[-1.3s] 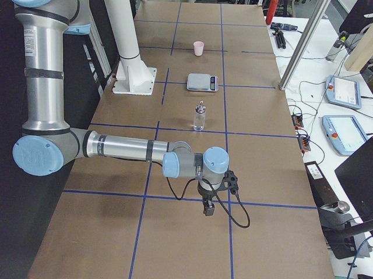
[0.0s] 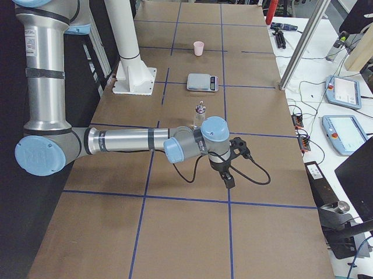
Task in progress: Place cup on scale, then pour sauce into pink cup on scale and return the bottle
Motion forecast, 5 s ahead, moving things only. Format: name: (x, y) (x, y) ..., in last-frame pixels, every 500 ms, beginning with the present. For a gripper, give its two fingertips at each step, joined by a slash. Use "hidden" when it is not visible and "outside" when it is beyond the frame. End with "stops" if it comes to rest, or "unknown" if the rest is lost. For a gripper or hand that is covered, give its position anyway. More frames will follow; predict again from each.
pink cup: (199, 48) (199, 48) (199, 48) (199, 48) (199, 48) (198, 48) (197, 49) (196, 52) (198, 59) (200, 67) (202, 73)
robot's left gripper: outside outside (225, 1)/(219, 4) (213, 22)/(211, 25) (203, 34)/(202, 38) (198, 40)/(198, 44) (196, 44)/(196, 45) (198, 47)/(198, 47) (199, 55)/(199, 56) (202, 65)/(202, 65) (204, 69)/(203, 69)
robot's right gripper: (220, 167)/(231, 184) (224, 160)/(234, 177) (228, 153)/(235, 172) (228, 154)/(235, 172) (226, 155)/(233, 174) (225, 157)/(231, 175) (223, 158)/(230, 176) stops

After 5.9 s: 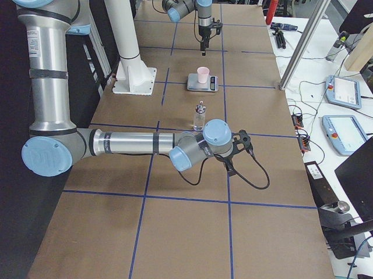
robot's left gripper: (208, 52)/(205, 58) (222, 13)/(217, 20) outside outside stops
robot's right gripper: (223, 153)/(231, 171) (221, 136)/(227, 155) (210, 105)/(212, 122) (199, 90)/(199, 106) (188, 97)/(188, 110) (190, 108)/(191, 120) (194, 112)/(195, 124) (197, 111)/(197, 123) (198, 110)/(199, 122) (200, 113)/(200, 122) (201, 113)/(202, 121)

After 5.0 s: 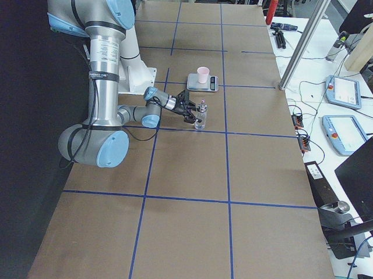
clear glass sauce bottle: (200, 116) (202, 112) (204, 108) (206, 100) (209, 90) (211, 86) (213, 81) (213, 79) (213, 78) stops
robot's right gripper: (201, 113)/(202, 121) (203, 111)/(204, 119) (204, 107)/(206, 114) (205, 97)/(207, 103) (207, 90)/(210, 94) (210, 83)/(213, 85) (213, 81)/(215, 79) (213, 82)/(215, 76) (211, 82)/(213, 74) (211, 81)/(213, 72) (211, 80)/(213, 70)

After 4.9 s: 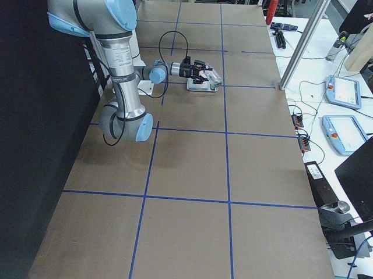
clear glass sauce bottle: (212, 76) (212, 76) (212, 76) (212, 75) (212, 73) (212, 71) (211, 68) (210, 64) (209, 69) (210, 82) (208, 92)
robot's right gripper: (211, 80)/(213, 71) (211, 80)/(212, 70) (211, 80)/(212, 70) (211, 80)/(212, 70) (211, 79)/(212, 70) (211, 76)/(213, 68) (210, 74)/(212, 68) (209, 69)/(211, 68) (209, 64)/(212, 67) (210, 80)/(212, 84) (208, 90)/(209, 96)

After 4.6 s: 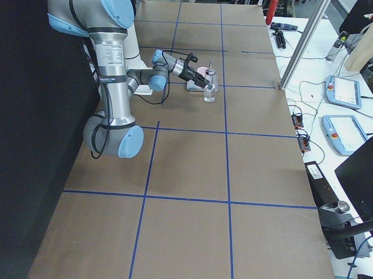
clear glass sauce bottle: (210, 84) (208, 94) (207, 104) (205, 112) (205, 114) (204, 116) (204, 116) (204, 116) (204, 116) (204, 116) hidden
robot's right gripper: (210, 82)/(212, 86) (208, 91)/(208, 98) (206, 103)/(206, 111) (206, 109)/(206, 117) (206, 112)/(205, 119) (206, 112)/(205, 120) (205, 111)/(204, 122) (203, 111)/(202, 122) (196, 111)/(196, 122) (189, 112)/(191, 122) (195, 120)/(198, 129)

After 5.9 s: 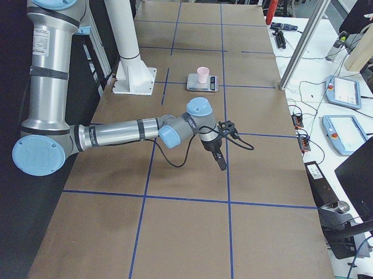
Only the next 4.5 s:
robot's right gripper: (217, 156)/(224, 170) (210, 171)/(216, 189) (201, 176)/(204, 196) (201, 176)/(203, 196) (202, 175)/(204, 195) (202, 179)/(202, 199) stops

